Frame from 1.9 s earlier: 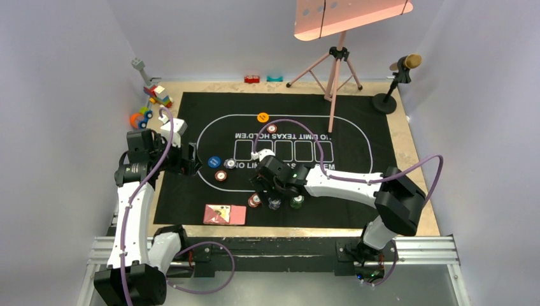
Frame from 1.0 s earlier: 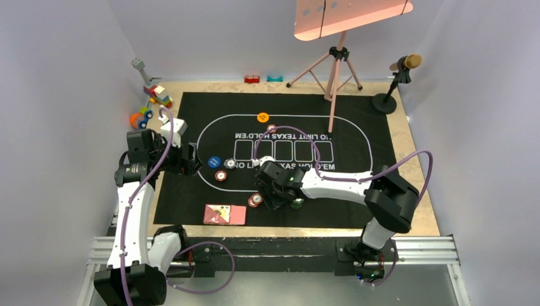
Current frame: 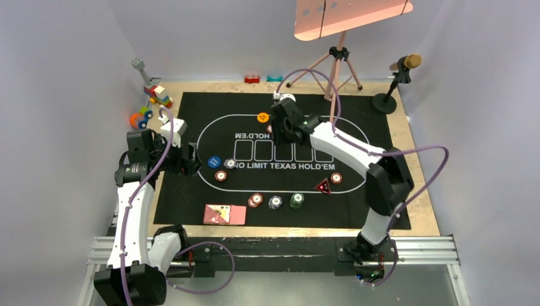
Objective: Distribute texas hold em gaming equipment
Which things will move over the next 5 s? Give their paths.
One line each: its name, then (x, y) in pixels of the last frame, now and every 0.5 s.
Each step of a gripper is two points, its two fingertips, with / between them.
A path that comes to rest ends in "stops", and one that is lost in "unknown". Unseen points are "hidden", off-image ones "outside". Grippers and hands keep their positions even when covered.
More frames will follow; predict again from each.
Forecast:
robot's right gripper: (276, 140)/(285, 138) (280, 124)/(289, 124) (280, 121)/(288, 121) (275, 122)/(289, 121) (273, 134)/(290, 130) (269, 199)/(285, 190) (267, 208)/(282, 198) (268, 205)/(277, 199) (267, 204)/(276, 198) (306, 159)/(315, 158) (338, 156)/(347, 159)

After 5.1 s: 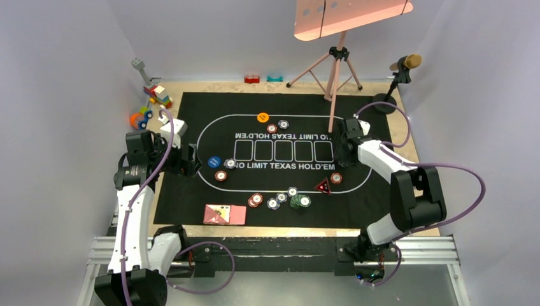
robot's right gripper: (340, 160)/(349, 163) (334, 161)/(354, 168) (298, 168)/(322, 168) (291, 195)/(315, 192) (291, 207)/(315, 202) (292, 204)/(308, 202) (295, 202)/(305, 201) (288, 188)/(298, 186) (243, 172)/(252, 168) (232, 179)/(240, 174) (230, 180)/(238, 175)

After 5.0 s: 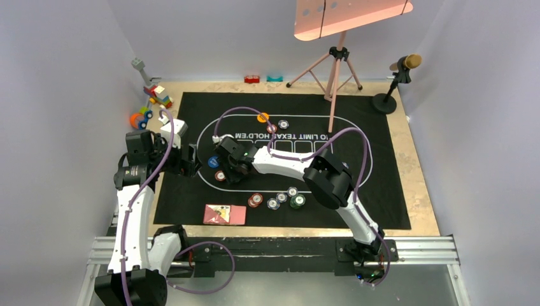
green poker chip stack: (298, 201) (298, 201) (298, 201) (298, 201) (298, 201) (298, 201) hidden hidden (299, 123) stops
robot's right gripper: (230, 180)/(238, 175) (228, 181)/(240, 173) (234, 165)/(248, 157) (279, 194)/(300, 185) (288, 199)/(307, 194) (290, 200)/(304, 196) (293, 198)/(303, 196) (295, 154)/(305, 153) (295, 120)/(304, 120) (293, 122)/(302, 122) (292, 123)/(300, 123)

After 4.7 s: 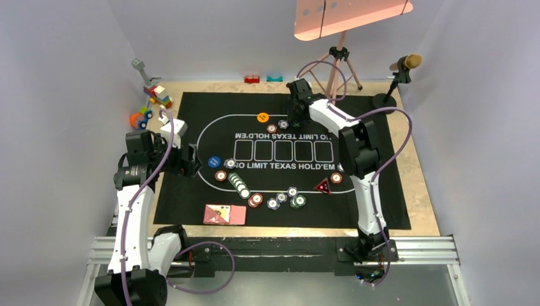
green poker chip stack: (298, 201) (298, 201) (298, 201) (298, 201) hidden hidden hidden hidden hidden hidden (350, 173)
robot's right gripper: (292, 121)/(301, 121) (290, 123)/(301, 123) (292, 115)/(306, 116) (288, 170)/(307, 167) (288, 199)/(310, 193) (288, 205)/(308, 199) (292, 204)/(304, 200) (294, 203)/(303, 200) (304, 173)/(314, 173) (343, 157)/(352, 160) (348, 168)/(356, 173)

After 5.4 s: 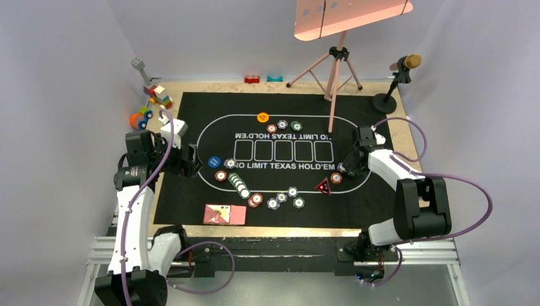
red playing card box: (224, 215) (224, 215) (224, 215) (224, 215) (224, 215) (224, 215) (224, 215) (224, 215) (224, 215) (228, 216) (236, 207)
robot's left gripper: (180, 156)/(202, 163) (180, 155)/(202, 163) (182, 155)/(203, 164) (197, 166)/(210, 184) (213, 188)/(211, 213) (217, 200)/(213, 222) (218, 198)/(216, 220) (220, 201)/(217, 224) (219, 202)/(216, 224) (221, 206)/(219, 222) (230, 195)/(229, 212)
robot's right gripper: (348, 168)/(357, 173) (345, 168)/(358, 175) (345, 164)/(358, 171) (297, 166)/(312, 167) (292, 166)/(307, 167) (292, 166)/(307, 166) (290, 162)/(305, 162) (289, 162)/(304, 162) (289, 162)/(304, 162) (290, 160)/(305, 160) (285, 162)/(300, 163)

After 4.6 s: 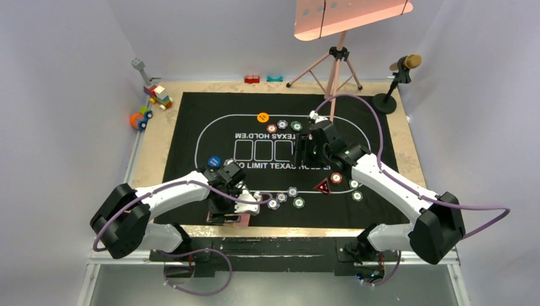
red playing card box: (229, 216) (238, 204) (246, 184) (251, 175) (253, 169) (253, 165) (252, 163) stops
robot's left gripper: (222, 207)/(220, 223) (230, 193)/(229, 210) (233, 176)/(234, 193) (237, 166)/(240, 184) (239, 161)/(243, 178) (239, 154)/(245, 176) (236, 149)/(243, 174) (241, 151)/(245, 176) (241, 156)/(243, 181) (241, 157)/(242, 178) (239, 159)/(242, 176)
robot's right gripper: (291, 160)/(306, 161) (281, 165)/(294, 166) (268, 168)/(277, 169) (259, 167)/(268, 169) (252, 164)/(258, 167) (251, 162)/(253, 163) (252, 163)/(253, 163) (251, 162)/(252, 163) (250, 160)/(251, 161) (248, 159)/(249, 160) (245, 156)/(249, 160)

